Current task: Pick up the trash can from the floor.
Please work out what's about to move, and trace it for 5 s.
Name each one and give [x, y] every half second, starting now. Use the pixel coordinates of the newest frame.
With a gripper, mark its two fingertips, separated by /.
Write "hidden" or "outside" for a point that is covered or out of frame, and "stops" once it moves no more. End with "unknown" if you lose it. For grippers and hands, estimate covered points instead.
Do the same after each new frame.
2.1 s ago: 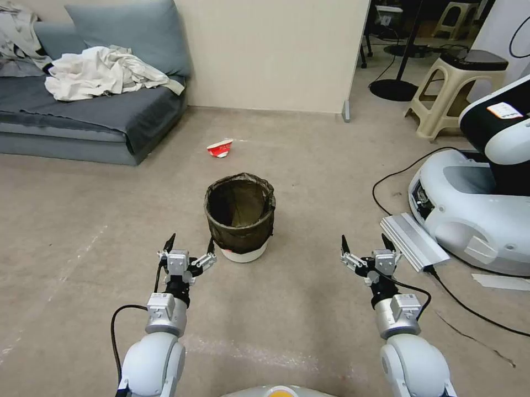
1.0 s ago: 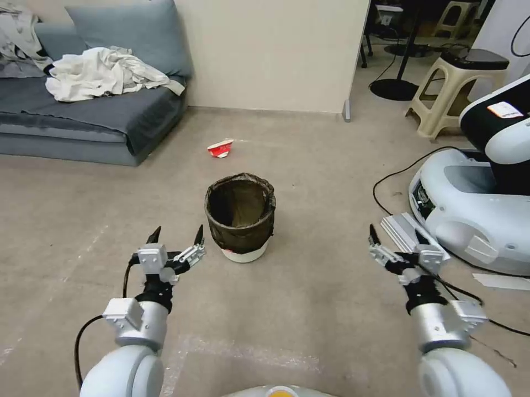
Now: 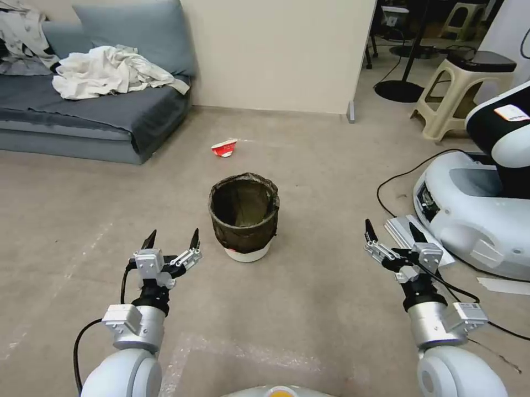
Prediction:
trash can with black liner: [244, 217] [257, 216] [260, 217] [259, 231] [259, 247] [259, 261] stops
robot's left gripper: [157, 231]/[198, 229] [156, 232]/[198, 229] [155, 230]/[197, 228] [156, 229]/[198, 227] [157, 230]/[198, 228] [160, 231]/[201, 229] [170, 228]/[208, 226] [184, 234]/[219, 232] [188, 237]/[222, 234] stops

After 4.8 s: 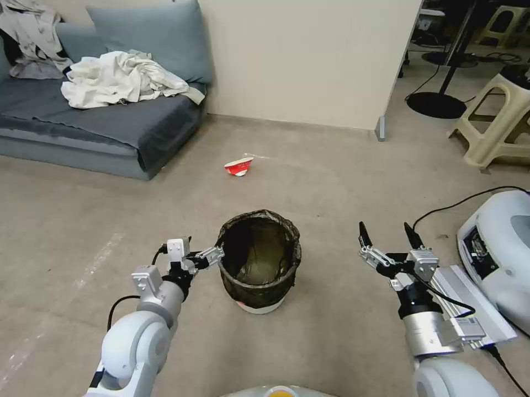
robot's left gripper: [192, 238]/[226, 235] [197, 242]/[229, 239] [206, 244]/[237, 242] [208, 248]/[239, 245] [207, 252]/[238, 249] [208, 255]/[235, 253] [216, 257]/[228, 256] [222, 261]/[223, 260] [224, 260]/[224, 259] [225, 253]/[226, 253] [220, 250]/[221, 250]

